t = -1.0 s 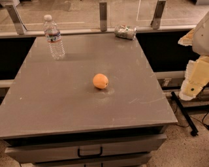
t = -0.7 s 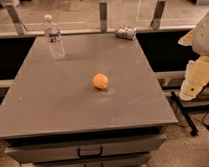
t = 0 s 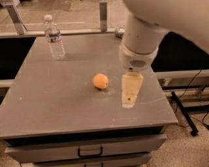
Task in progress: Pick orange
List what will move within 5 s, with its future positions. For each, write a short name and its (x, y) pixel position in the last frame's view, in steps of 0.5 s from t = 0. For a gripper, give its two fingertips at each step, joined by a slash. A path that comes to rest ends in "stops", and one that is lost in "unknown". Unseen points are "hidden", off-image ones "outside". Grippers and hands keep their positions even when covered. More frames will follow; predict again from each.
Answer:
orange: (101, 81) (101, 81) (101, 81) (101, 81) (101, 81) (101, 81) (101, 81) (101, 81) (101, 81) (100, 80) (99, 77)
robot gripper: (128, 106)/(123, 57) (100, 115)/(96, 67) (99, 112)/(96, 66) (97, 108)/(94, 65) (96, 104)/(93, 64) (96, 100)/(92, 63) (100, 97)/(95, 63) (102, 97)/(96, 65) (106, 96)/(98, 66) (107, 92)/(99, 66) (104, 87)/(98, 65)

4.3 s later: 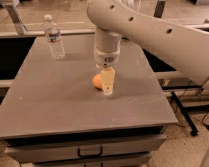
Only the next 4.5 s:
orange: (101, 81) (99, 78) (98, 75) (97, 69) (100, 58) (102, 46) (110, 39) (132, 37) (159, 39) (164, 48)
robot gripper: (107, 94)/(99, 66) (105, 89)/(98, 66) (103, 84)/(97, 65) (102, 78)/(97, 61) (104, 68)/(98, 48) (106, 57)/(100, 36) (115, 53)/(108, 28) (135, 54)/(129, 23) (161, 60)/(154, 22) (165, 75)/(155, 26)

